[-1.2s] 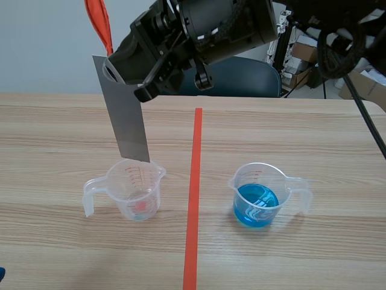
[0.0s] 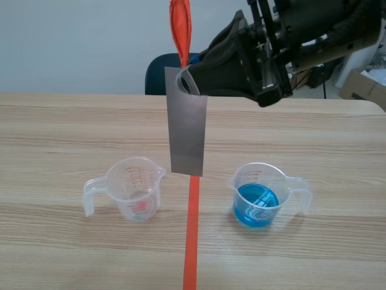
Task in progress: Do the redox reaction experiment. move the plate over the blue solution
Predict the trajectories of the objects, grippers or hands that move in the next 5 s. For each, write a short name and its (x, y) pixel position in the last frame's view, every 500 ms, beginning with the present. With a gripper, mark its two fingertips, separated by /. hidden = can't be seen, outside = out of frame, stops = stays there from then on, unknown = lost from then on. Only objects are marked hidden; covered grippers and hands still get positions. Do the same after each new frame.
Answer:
gray metal plate: (186, 121) (223, 116) (259, 111) (288, 104) (285, 102) (282, 101) stops
robot's left gripper: outside outside outside outside (1, 130)/(1, 130) (56, 129)/(56, 129) (107, 125)/(107, 125) (141, 135)/(141, 135) (169, 134)/(169, 134) (180, 119)/(180, 119) (195, 122)/(195, 122)
robot's right gripper: (191, 83)/(191, 82) (276, 61)/(276, 60) (307, 62)/(307, 61) (304, 63)/(304, 62) (302, 59)/(302, 59) (302, 57)/(302, 56) (297, 57)/(297, 56) stops

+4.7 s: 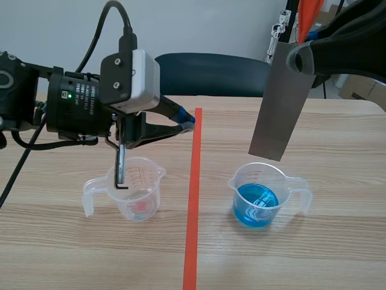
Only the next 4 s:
robot's left gripper: (190, 125)/(190, 125) (197, 122)/(197, 122) (201, 120)/(201, 120) stops

